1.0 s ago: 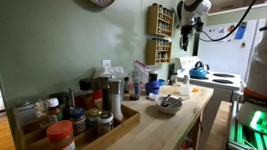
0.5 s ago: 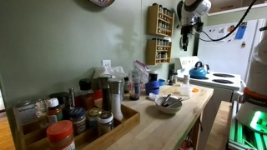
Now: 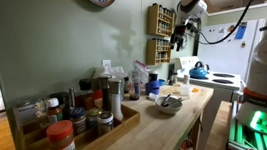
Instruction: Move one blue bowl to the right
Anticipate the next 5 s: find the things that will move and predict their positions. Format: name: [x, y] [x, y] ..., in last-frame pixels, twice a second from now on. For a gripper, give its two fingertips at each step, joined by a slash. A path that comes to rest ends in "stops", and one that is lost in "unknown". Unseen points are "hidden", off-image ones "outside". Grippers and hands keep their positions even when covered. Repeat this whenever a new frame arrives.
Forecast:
blue bowl: [152, 85] [152, 85] [152, 85] [152, 85] [152, 85] [152, 85] [153, 85] [152, 83] [159, 78] [169, 79] [170, 80]
gripper: [178, 51]/[173, 50] [177, 59]/[172, 58] [175, 63]/[168, 62] [169, 73]/[159, 72] [169, 76]/[157, 75] [167, 82]/[158, 81] [163, 83]/[158, 83] [160, 83]/[159, 83] [163, 76]/[163, 76] [176, 78]/[176, 78] [177, 79]/[176, 79]

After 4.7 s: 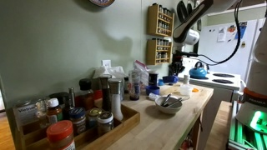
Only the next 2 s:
blue bowl: [170, 79] [169, 81] [169, 83] [169, 85] [169, 87]
gripper: [176, 78]/[176, 78] [178, 80]/[177, 80] [174, 82]/[173, 82] [176, 84]/[174, 84] [177, 78]/[170, 78]

